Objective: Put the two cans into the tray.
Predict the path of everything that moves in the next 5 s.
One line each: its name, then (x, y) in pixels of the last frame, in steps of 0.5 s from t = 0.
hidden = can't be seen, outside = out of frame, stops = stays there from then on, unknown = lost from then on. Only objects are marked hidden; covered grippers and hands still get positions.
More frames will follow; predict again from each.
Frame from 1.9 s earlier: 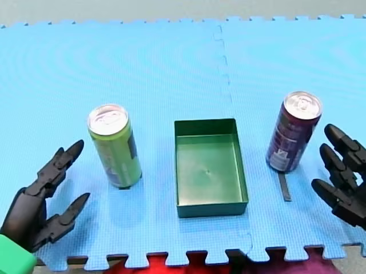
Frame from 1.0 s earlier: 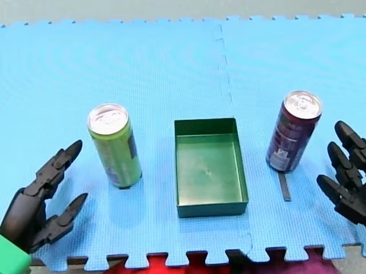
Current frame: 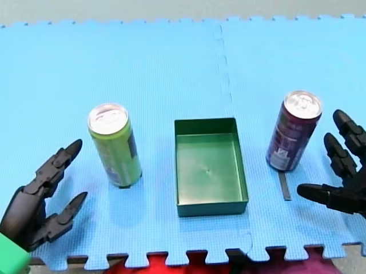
robot's right hand: (313, 158) (311, 149) (308, 136) (304, 130) (297, 130) (290, 131) (288, 129) (287, 128) stops

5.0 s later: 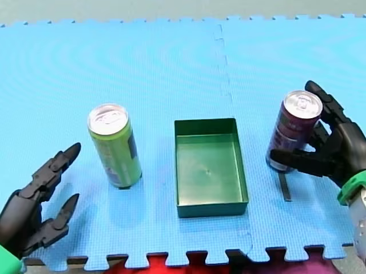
purple can: (293, 132) (293, 132) (293, 132) (293, 132) (290, 132) (294, 133) (297, 132) (296, 119) (298, 94) (297, 85) (290, 68)
robot's left hand: (63, 170) (61, 169) (61, 167) (60, 167) (59, 167) (59, 167) (59, 167) (59, 167) (67, 167) (74, 166) (80, 166)
robot's right hand: (286, 126) (287, 122) (287, 118) (286, 118) (283, 119) (272, 131) (274, 129) (273, 115) (274, 91) (275, 86) (265, 62)

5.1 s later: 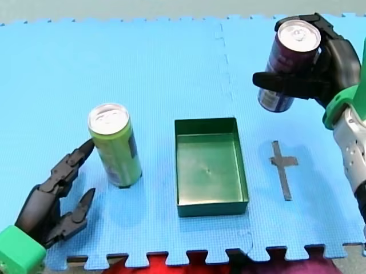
purple can: (289, 65) (271, 75) (251, 89) (234, 100) (228, 99) (223, 100) (218, 101) (218, 107) (223, 112) (227, 116) (229, 118)
robot's left hand: (81, 167) (80, 170) (73, 171) (64, 169) (60, 168) (56, 170) (53, 171) (47, 173) (40, 175) stops
robot's right hand: (263, 63) (249, 70) (225, 88) (209, 97) (203, 97) (196, 99) (193, 100) (194, 107) (199, 111) (203, 113) (206, 116)

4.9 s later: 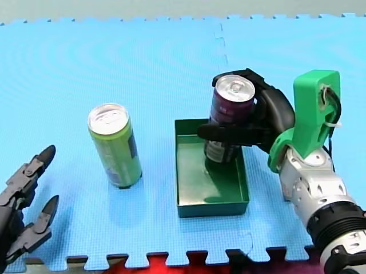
purple can: (229, 118) (229, 116) (229, 118) (230, 120) (230, 123) (230, 126) (230, 127) (226, 123) stops
robot's right hand: (206, 116) (207, 114) (207, 117) (207, 119) (208, 123) (209, 126) (210, 126) (211, 125) (222, 111) (223, 111) (227, 111)

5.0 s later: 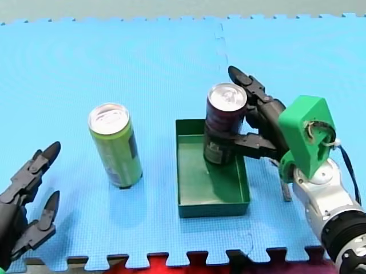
robot's left hand: (41, 170) (40, 170) (40, 171) (39, 172) (32, 174) (30, 173) (53, 159) (67, 155) (72, 159) (78, 161) (81, 155)
robot's right hand: (225, 111) (229, 124) (234, 123) (252, 121) (274, 127) (296, 136) (299, 142) (301, 152) (303, 156) (304, 158) (304, 159)

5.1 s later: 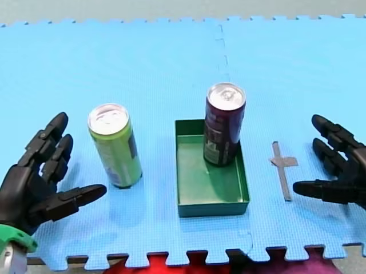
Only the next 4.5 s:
robot's left hand: (81, 154) (82, 148) (95, 139) (100, 135) (103, 132) (108, 134) (113, 134) (115, 132) (118, 128) (112, 125)

